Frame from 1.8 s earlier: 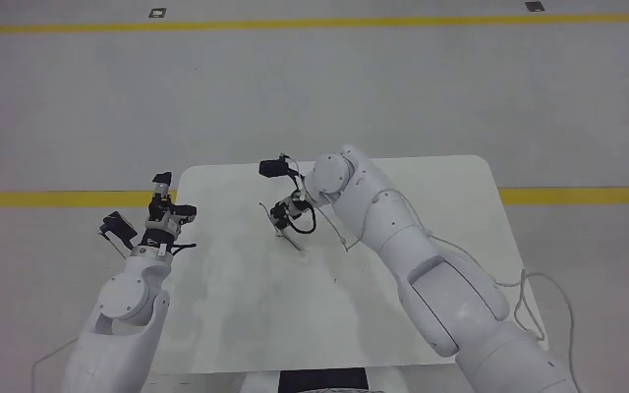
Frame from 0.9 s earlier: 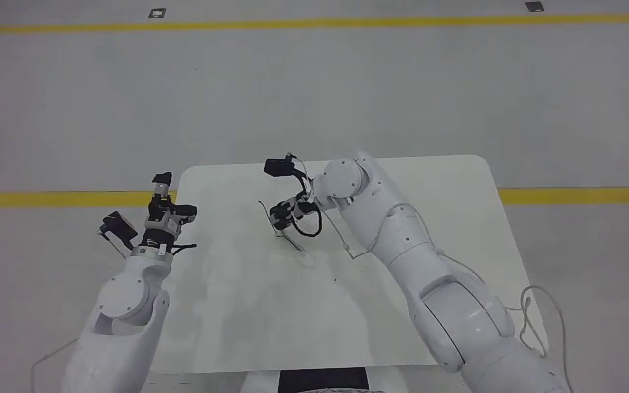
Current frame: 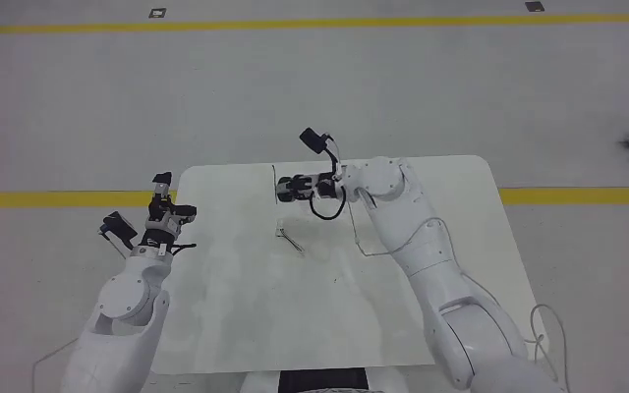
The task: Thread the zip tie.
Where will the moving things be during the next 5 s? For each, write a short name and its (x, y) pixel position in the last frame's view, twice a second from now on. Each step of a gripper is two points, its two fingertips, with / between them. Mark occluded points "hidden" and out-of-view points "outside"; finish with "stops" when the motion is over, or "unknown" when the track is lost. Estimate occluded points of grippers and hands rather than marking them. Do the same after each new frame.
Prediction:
black zip tie: (275, 185) (259, 163) (255, 163) (249, 165) (244, 165) (243, 168) (242, 171) (240, 174) (238, 174) (236, 177) (235, 181)
robot's left gripper: (188, 208)/(164, 174) (188, 208)/(164, 174) (205, 208)/(188, 177) (219, 211)/(200, 180) (231, 204)/(199, 177) (233, 203)/(204, 176) (231, 193)/(221, 183) (232, 192)/(228, 187) (232, 192)/(227, 188) (228, 191)/(228, 191) (226, 192)/(226, 192)
robot's right gripper: (274, 190)/(274, 190) (258, 169)/(258, 169) (253, 169)/(253, 169) (247, 171)/(248, 171) (240, 169)/(241, 170) (239, 176)/(239, 177) (239, 179)/(239, 180) (237, 179)/(237, 179) (234, 181)/(234, 181) (232, 183)/(233, 183) (227, 171)/(247, 187)

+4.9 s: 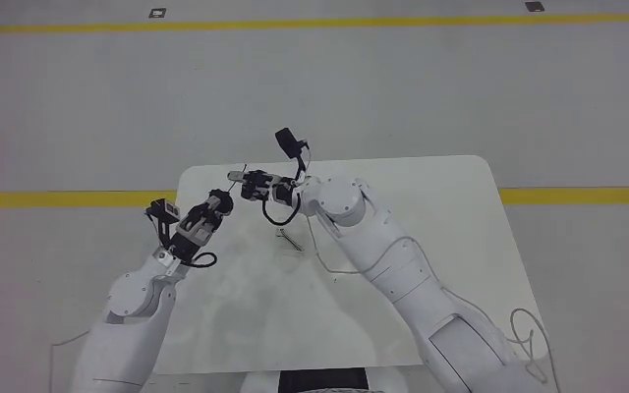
black zip tie: (236, 181) (230, 182) (223, 183) (222, 186) (225, 194) (225, 200) stops
robot's left gripper: (227, 192)/(226, 192) (221, 192)/(220, 191) (206, 194)/(206, 193) (209, 193)/(208, 193) (212, 205)/(211, 204) (213, 211)/(213, 211) stops
robot's right gripper: (228, 175)/(241, 185) (237, 160)/(267, 186) (249, 155)/(277, 182) (250, 154)/(278, 181) (246, 169)/(279, 187) (242, 177)/(278, 187) (236, 187)/(273, 192) (227, 189)/(259, 186) (236, 186)/(245, 186) (238, 190)/(247, 189) (234, 195)/(245, 193)

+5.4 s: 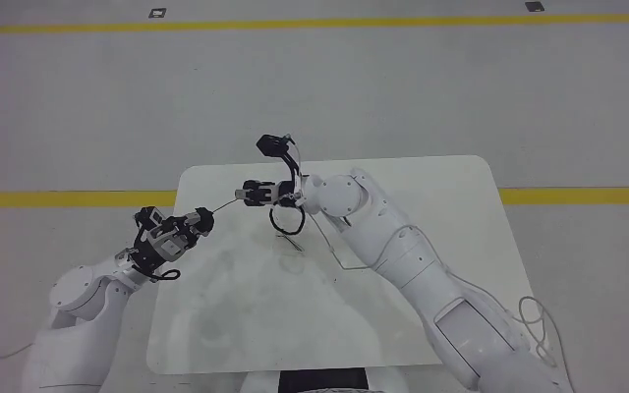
black zip tie: (224, 205) (224, 205) (223, 202) (218, 205) (223, 208) (222, 211) (220, 213) (221, 213) (220, 214) (217, 215) (214, 217)
robot's left gripper: (212, 212)/(211, 212) (212, 212)/(211, 212) (220, 221)/(198, 194) (225, 226)/(193, 189) (224, 223)/(201, 192) (228, 223)/(203, 190) (229, 223)/(206, 190) (231, 218)/(216, 195) (227, 209)/(223, 203) stops
robot's right gripper: (232, 194)/(241, 194) (237, 192)/(237, 192) (236, 188)/(237, 188) (230, 191)/(230, 191) (235, 196)/(236, 196) (234, 199)/(234, 199) (231, 202)/(232, 202) (233, 201)/(234, 201) (231, 200)/(232, 201) stops

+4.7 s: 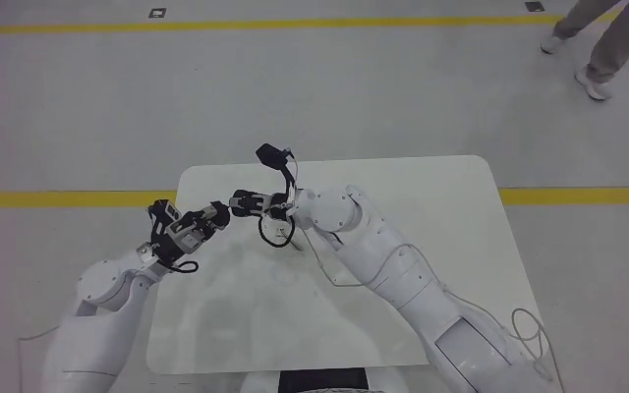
black zip tie: (216, 215) (212, 218) (208, 221) (204, 224) (189, 219) (180, 217) (184, 223) (197, 235) (203, 241) stops
robot's left gripper: (227, 207)/(226, 205) (226, 207)/(226, 206) (223, 216)/(223, 216) (215, 221)/(215, 221) (199, 214)/(198, 214) (187, 212)/(187, 212) (188, 215)/(188, 215) (207, 233)/(206, 232) (211, 233)/(211, 233) stops
robot's right gripper: (228, 202)/(229, 202) (229, 199)/(232, 199) (241, 182)/(274, 196) (244, 184)/(277, 200) (244, 184)/(277, 200) (244, 184)/(277, 200) (244, 184)/(277, 200) (240, 192)/(269, 208) (234, 207)/(262, 218) (224, 217)/(246, 219) (216, 221)/(228, 221)

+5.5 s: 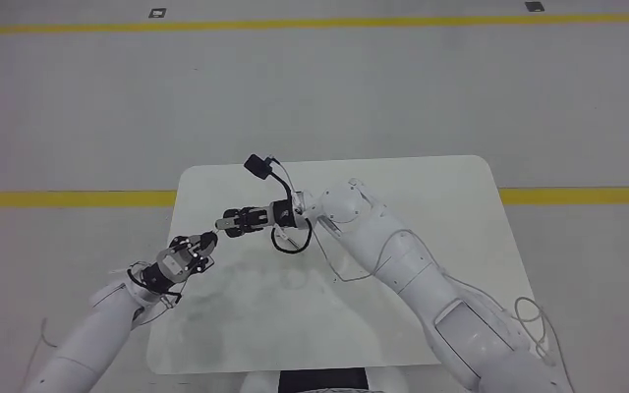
black zip tie: (206, 241) (207, 242) (207, 242) (208, 241) (208, 241) (208, 241) (209, 240) (209, 240) (215, 232) (217, 224) (222, 218)
robot's left gripper: (216, 235)/(215, 234) (217, 236)/(217, 235) (217, 236)/(217, 235) (218, 235)/(217, 235) (218, 235)/(218, 234) (218, 235)/(218, 234) (219, 235)/(219, 235) (219, 234)/(218, 233) (231, 259)/(193, 212) (231, 262)/(189, 218) (224, 252)/(196, 224)
robot's right gripper: (214, 226)/(222, 226) (217, 227)/(218, 227) (218, 225)/(219, 225) (214, 222)/(234, 224) (211, 227)/(224, 227) (214, 227)/(219, 227) (217, 227)/(217, 227) (218, 226)/(218, 226) (224, 217)/(224, 217) (229, 208)/(229, 208) (233, 205)/(234, 205)

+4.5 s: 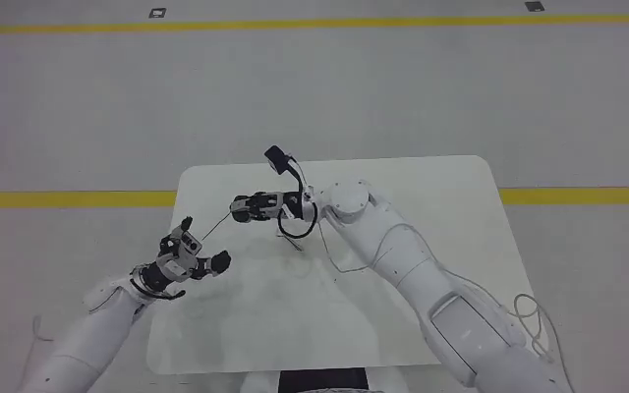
black zip tie: (217, 224) (222, 218) (226, 214) (230, 211) (233, 207) (235, 208) (237, 213) (236, 213) (236, 213) (238, 215) (239, 219)
robot's left gripper: (231, 262)/(189, 218) (224, 252)/(196, 224) (212, 237)/(214, 226) (212, 225)/(215, 217) (209, 217)/(222, 216) (210, 217)/(224, 217) (215, 219)/(224, 217) (216, 217)/(227, 215) (224, 215)/(232, 213) (226, 218)/(233, 216) (220, 220)/(232, 217)
robot's right gripper: (229, 208)/(229, 208) (233, 205)/(234, 205) (236, 202)/(236, 203) (238, 201)/(239, 201) (244, 199)/(245, 200) (247, 199)/(247, 200) (248, 203)/(248, 205) (247, 202)/(247, 204) (249, 205)/(249, 207) stops

